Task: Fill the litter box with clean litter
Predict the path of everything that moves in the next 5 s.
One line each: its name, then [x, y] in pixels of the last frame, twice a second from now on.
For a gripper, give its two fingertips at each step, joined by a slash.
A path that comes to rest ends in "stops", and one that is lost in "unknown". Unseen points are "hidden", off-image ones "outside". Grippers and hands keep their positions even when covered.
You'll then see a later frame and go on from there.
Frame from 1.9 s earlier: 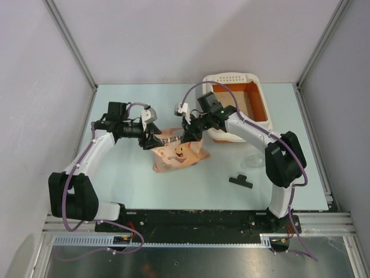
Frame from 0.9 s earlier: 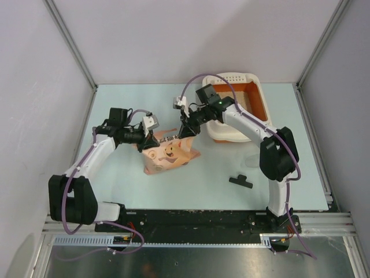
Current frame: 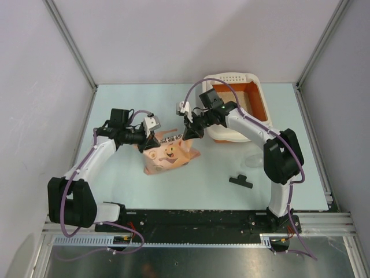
robot's left gripper: [160, 145]/[160, 145] [173, 141]/[174, 145] [173, 145]/[173, 145] [173, 145]/[173, 145] [172, 145]/[172, 145] [172, 144]/[172, 144] [172, 141]/[173, 145] [176, 137]/[177, 140] [177, 139]/[177, 139] stops
robot's right gripper: [184, 138]/[184, 138] [183, 139]/[183, 139] [194, 137]/[194, 131] [180, 141]/[179, 134] [179, 139]/[179, 133] [178, 141]/[178, 140] [180, 139]/[180, 139] [180, 138]/[180, 138] [192, 127]/[194, 121] [233, 155]/[236, 149] [247, 176]/[250, 173]

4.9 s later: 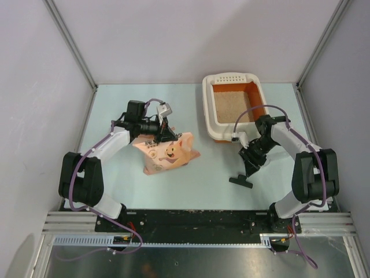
black bag clip: [241, 182] [241, 182] [241, 182] [241, 182] [227, 170] [204, 146] [196, 139] [193, 139] stops
robot's left gripper: [178, 139]/[178, 139] [179, 139]/[179, 139] [179, 139]/[179, 139] [179, 139]/[179, 139] [179, 139]/[179, 139] [180, 140]/[180, 140] [181, 136]/[182, 139] [184, 136]/[184, 136] stops
robot's right gripper: [247, 175]/[249, 172] [246, 177]/[249, 173] [243, 178]/[245, 174] [243, 180]/[244, 179] [234, 173]/[234, 173] [209, 141]/[209, 141] [196, 136]/[196, 136] [194, 137]/[194, 137] [203, 136]/[204, 128] [198, 141]/[198, 133] [196, 143]/[196, 136]

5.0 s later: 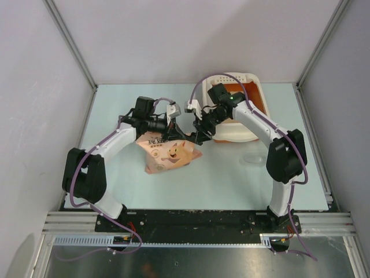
black bag clip: [192, 138] [197, 136] [202, 134] [203, 134] [201, 137] [197, 137] [194, 137] [193, 137] [193, 137] [195, 135] [191, 136]
robot's left gripper: [186, 138]/[186, 138] [185, 136]/[186, 139] [186, 137]/[186, 137] [186, 137]/[186, 137] [186, 137]/[186, 137] [175, 141]/[176, 144] [173, 143]/[174, 145] [171, 144]/[171, 144] [169, 141]/[171, 147] [169, 145]/[170, 146] [166, 142]/[168, 149]
robot's right gripper: [196, 142]/[196, 137] [205, 139]/[205, 139] [208, 132]/[208, 132] [208, 133]/[208, 132] [205, 136]/[205, 135] [201, 136]/[201, 135] [197, 136]/[197, 136] [197, 135]/[197, 135] [196, 136]/[196, 135] [198, 134]/[197, 133] [195, 133]/[195, 133]

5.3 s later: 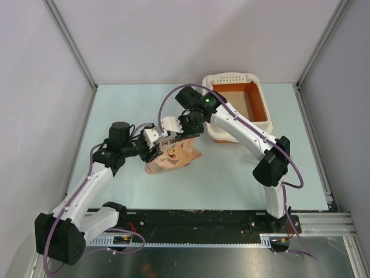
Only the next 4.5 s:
black bag clip: [188, 136] [184, 138] [180, 139] [179, 138] [180, 139] [183, 143] stops
robot's left gripper: [158, 142]/[163, 152] [144, 144]/[153, 155] [139, 146]/[149, 157] [139, 146]/[149, 158] [140, 147]/[151, 159] [140, 149]/[151, 156] [126, 134]/[140, 137] [126, 132]/[140, 134] [124, 129]/[141, 133] [126, 122]/[146, 127]
robot's right gripper: [191, 134]/[190, 134] [188, 137]/[187, 136] [182, 138]/[182, 137] [182, 136]/[182, 136] [183, 137]/[183, 136] [187, 141]/[187, 141] [187, 142]/[187, 142] [186, 141]/[186, 141] [189, 145]/[186, 137] [187, 124]/[194, 104]

